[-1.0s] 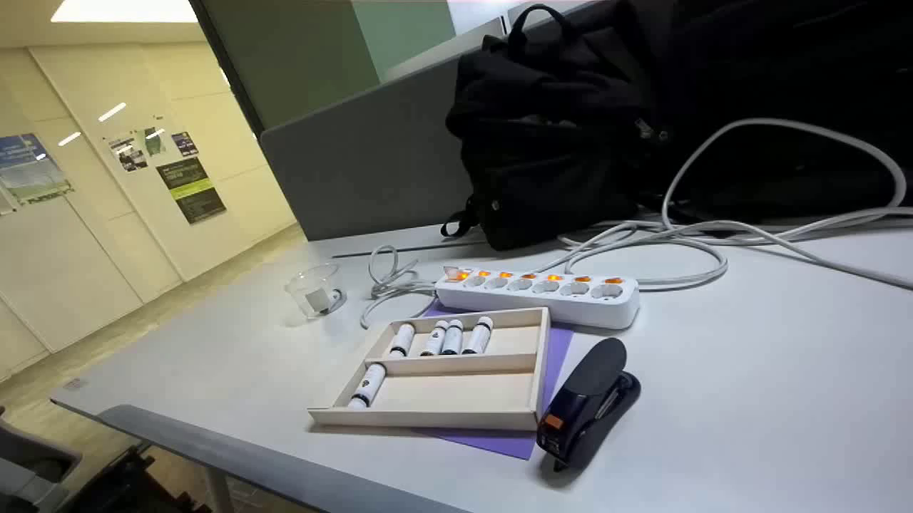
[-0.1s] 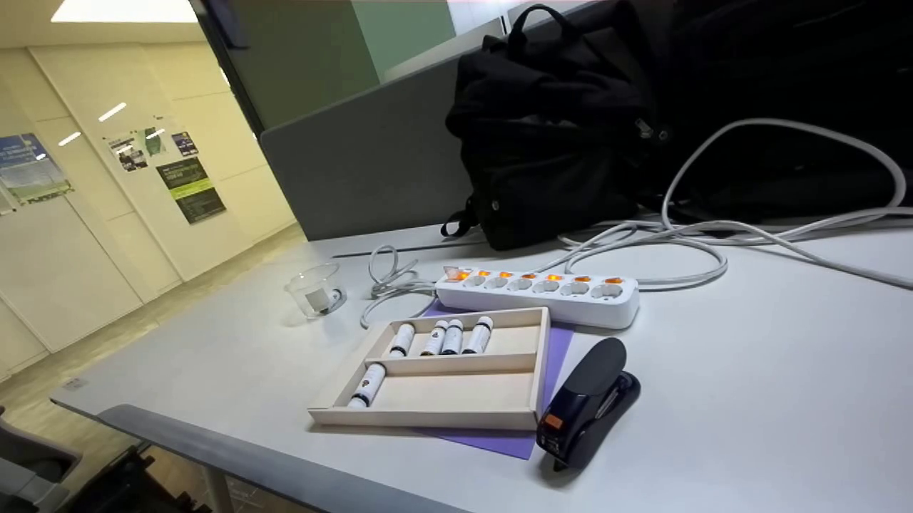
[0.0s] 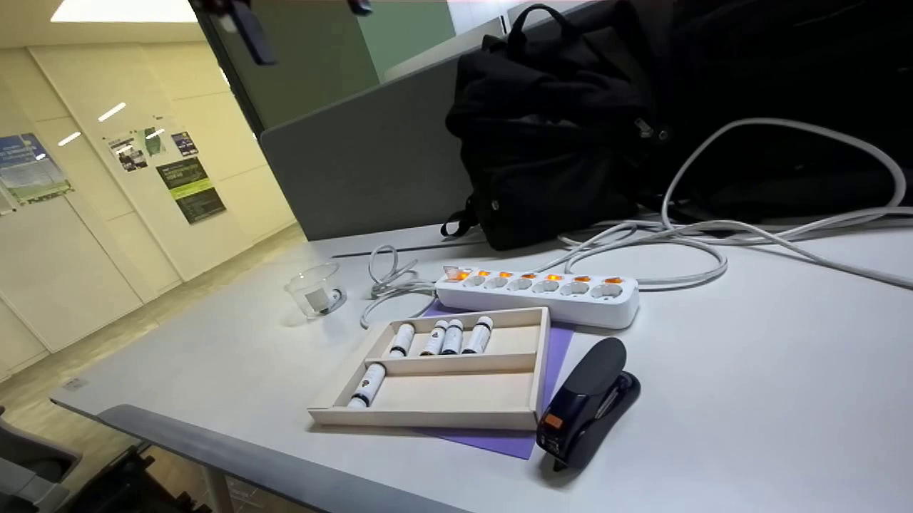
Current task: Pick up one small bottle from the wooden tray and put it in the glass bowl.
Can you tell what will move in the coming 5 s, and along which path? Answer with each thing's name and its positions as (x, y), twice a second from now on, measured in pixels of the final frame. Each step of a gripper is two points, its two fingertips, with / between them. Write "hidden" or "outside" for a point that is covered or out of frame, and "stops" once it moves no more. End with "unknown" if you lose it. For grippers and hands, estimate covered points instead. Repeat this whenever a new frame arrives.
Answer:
small white bottle: (402, 341) (402, 341) (402, 341) (402, 341) (402, 341) (402, 341) (402, 341) (403, 342) (401, 342) (387, 321) (365, 250)
black two-finger gripper: (267, 63)/(362, 13) (338, 130)/(422, 98) (345, 136)/(426, 106) (365, 229)/(430, 217) (375, 273)/(423, 266) (381, 304)/(413, 300) (387, 335)/(404, 333) (376, 345)/(417, 347) (382, 349)/(413, 350) (379, 320)/(398, 320) (357, 253)/(375, 253)

